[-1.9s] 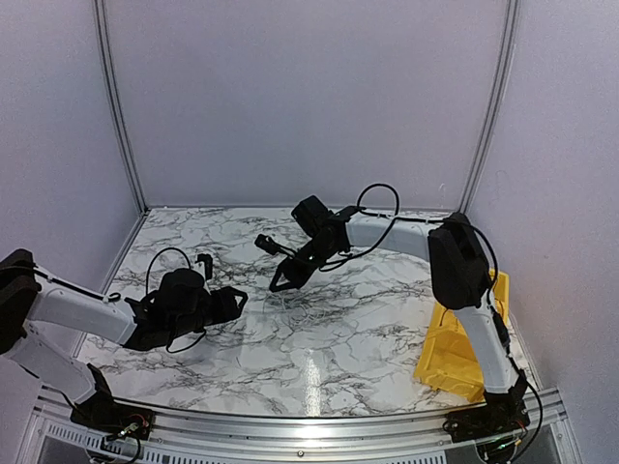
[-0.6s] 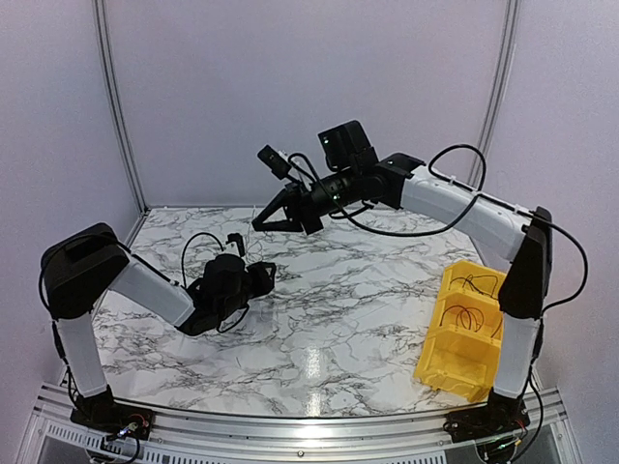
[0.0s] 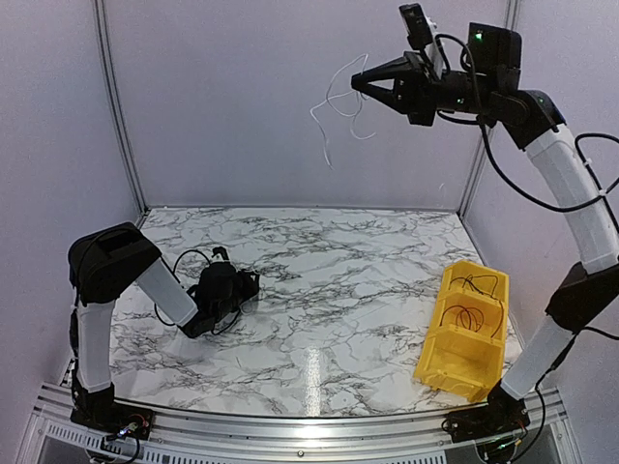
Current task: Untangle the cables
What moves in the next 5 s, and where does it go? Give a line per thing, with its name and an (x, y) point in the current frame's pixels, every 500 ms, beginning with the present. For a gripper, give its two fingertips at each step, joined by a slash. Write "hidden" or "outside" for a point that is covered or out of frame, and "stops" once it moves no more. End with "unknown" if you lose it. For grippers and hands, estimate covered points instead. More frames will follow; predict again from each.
white cable: (340, 107) (337, 173) (330, 212) (321, 226) (314, 237) (310, 242) (312, 244) (345, 245) (395, 264) (439, 299) (459, 332)
white cable: (250, 300) (240, 300) (235, 302) (236, 314) (240, 338) (241, 349) (220, 334) (205, 324) stops
white cable: (251, 304) (240, 305) (235, 308) (236, 318) (239, 341) (238, 353) (217, 338) (203, 327) stops
robot's left gripper: (251, 279)/(258, 275) (246, 268)/(263, 262) (251, 229)/(267, 225) (246, 280)/(270, 277) (231, 331)/(260, 343) (221, 331)/(250, 343) (216, 302)/(248, 312) (205, 308)/(238, 320) (211, 299)/(245, 309) stops
robot's right gripper: (352, 84)/(352, 84) (339, 185)/(339, 185) (326, 199)/(326, 199) (320, 205)/(320, 205) (308, 220)/(308, 220) (308, 221)/(308, 221) (309, 224)/(309, 224) (335, 228)/(335, 228) (410, 230)/(410, 229) (456, 272)/(456, 271) (469, 309)/(469, 309)

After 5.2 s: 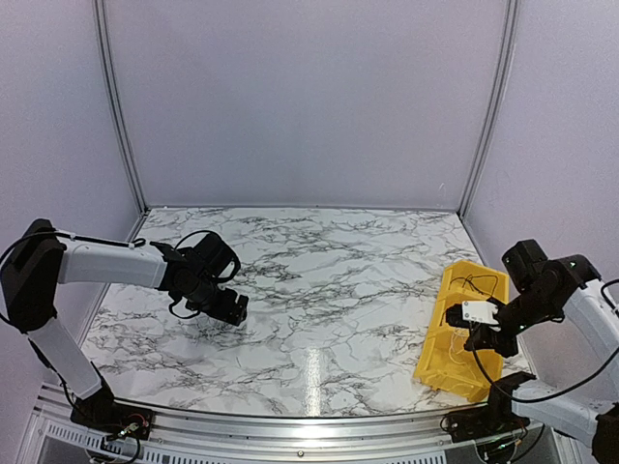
white cable: (458, 348) (457, 356) (460, 330) (458, 332) (459, 353) (462, 362) stops
white cable: (205, 324) (205, 324) (205, 324) (205, 324) (205, 324) (211, 324) (245, 328) (276, 326) stops
white cable: (203, 327) (203, 327) (203, 327) (203, 327) (203, 327) (209, 327) (243, 331) (274, 332) stops
robot's left gripper: (212, 306)/(245, 317) (211, 307)/(244, 317) (210, 306)/(244, 317) (212, 306)/(245, 317) (212, 306)/(245, 318) (213, 307)/(246, 318) (233, 302)/(264, 313) (275, 306)/(294, 307) (277, 307)/(295, 307) stops
robot's right gripper: (466, 347)/(466, 347) (464, 353)/(464, 353) (469, 307)/(469, 306) (463, 311)/(463, 311) (461, 342)/(461, 342) (469, 353)/(469, 336) (428, 288)/(429, 272) (331, 286)/(331, 273) (309, 306)/(310, 294) (294, 291)/(291, 276) (285, 298)/(281, 285)

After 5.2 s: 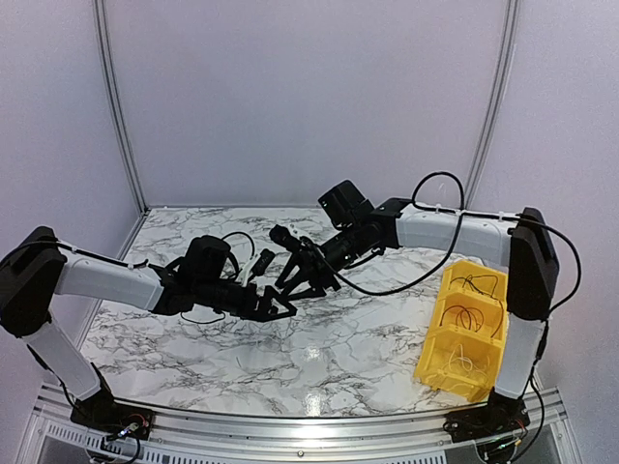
white cable: (277, 328) (279, 319) (288, 299) (294, 282) (291, 285) (297, 253) (312, 212) (317, 236) (313, 250) (313, 253) (303, 242)
white cable: (274, 334) (276, 331) (284, 323) (292, 314) (290, 315) (293, 297) (303, 279) (308, 294) (306, 299) (307, 301) (299, 288)
robot's left gripper: (277, 311)/(295, 312) (275, 314)/(294, 316) (241, 302)/(268, 312) (250, 279)/(276, 291) (270, 277)/(290, 287) (259, 266)/(275, 266) (250, 278)/(264, 275) (227, 263)/(252, 259) (265, 259)/(280, 258) (296, 282)/(305, 282) (300, 281)/(303, 280)
robot's right gripper: (282, 299)/(278, 287) (281, 294)/(281, 294) (305, 263)/(305, 263) (303, 251)/(303, 251) (294, 254)/(294, 254) (295, 228)/(295, 228) (336, 135)/(336, 135) (330, 193)/(330, 193) (317, 211)/(317, 211) stops

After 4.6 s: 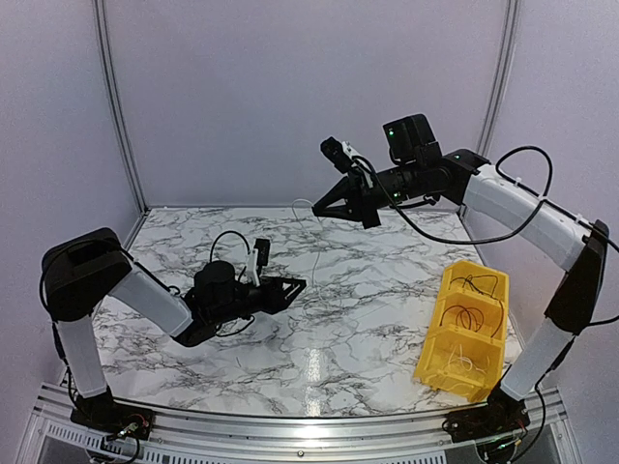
white cable: (312, 253) (302, 241) (300, 224) (344, 199) (373, 201) (364, 209) (359, 213) (384, 211) (419, 205) (453, 200) (471, 226)
white cable: (307, 301) (298, 286) (293, 276) (334, 283) (375, 310) (362, 324) (351, 326) (346, 324) (339, 321) (332, 318) (329, 316)
robot's left gripper: (297, 283)/(305, 284) (297, 280)/(298, 279) (275, 264)/(275, 264) (259, 281)/(263, 279) (256, 277)/(267, 273) (299, 289)/(312, 301) (329, 289)/(345, 301) (344, 283)/(349, 286) (321, 290)/(321, 290) (313, 296)/(313, 296) (310, 293)/(310, 293)
robot's right gripper: (315, 211)/(315, 211) (315, 206)/(315, 206) (336, 161)/(336, 161) (373, 104)/(373, 104) (382, 96)/(382, 96) (379, 101)/(379, 101) (374, 109)/(374, 109) (373, 109)/(373, 109) (430, 58)/(430, 58) (459, 114)/(459, 114) (481, 140)/(481, 140)

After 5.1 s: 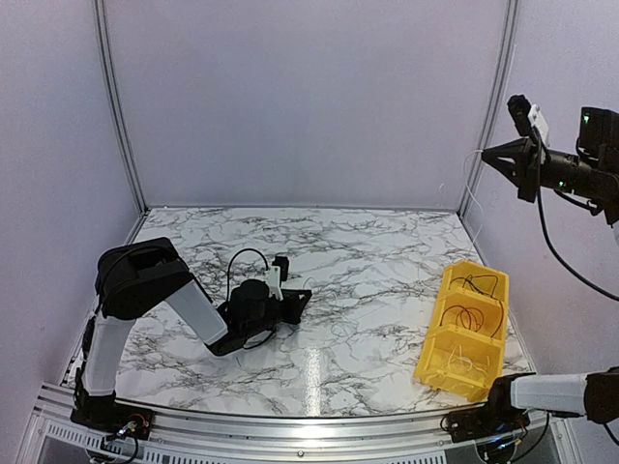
white cable: (474, 237) (483, 288) (475, 325) (469, 350) (465, 362) stops
robot's right gripper: (483, 155)/(483, 155) (497, 211)/(497, 211) (503, 268)/(503, 268) (480, 314)/(480, 314) (461, 354)/(461, 354) (456, 349)/(456, 335) (405, 277)/(408, 261) (319, 273)/(321, 258) (314, 270)/(314, 269) (317, 282)/(319, 276) (317, 287)/(319, 279)

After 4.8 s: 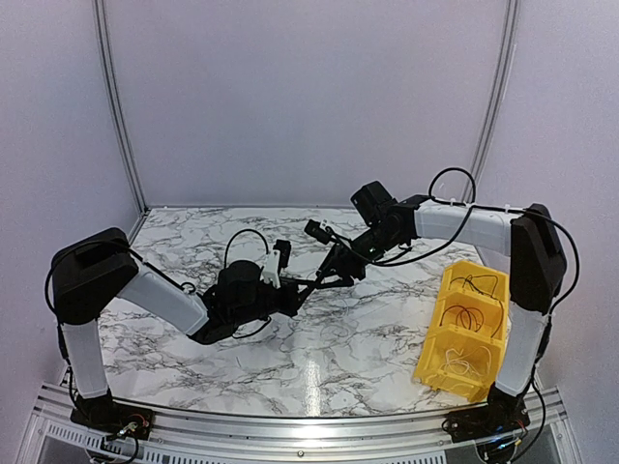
white cable: (328, 316) (328, 313) (327, 280) (345, 233) (390, 207) (435, 205) (453, 276) (460, 325) (462, 352) (462, 362) (463, 358)
robot's left gripper: (314, 285)/(314, 285) (313, 280)/(317, 281) (333, 278)/(335, 277) (333, 286)/(334, 286) (329, 290)/(335, 289) (326, 290)/(333, 289) (325, 291)/(331, 290) (324, 290)/(331, 289) (324, 290)/(331, 288) (323, 290)/(330, 288) (293, 290)/(309, 287)
robot's right gripper: (316, 287)/(318, 277) (318, 283)/(318, 283) (325, 255)/(325, 255) (366, 160)/(366, 160) (433, 117)/(433, 117) (429, 156)/(430, 155) (465, 217)/(465, 216) (478, 280)/(478, 280) (466, 343)/(466, 342) (460, 350)/(461, 349) (468, 314)/(469, 293)

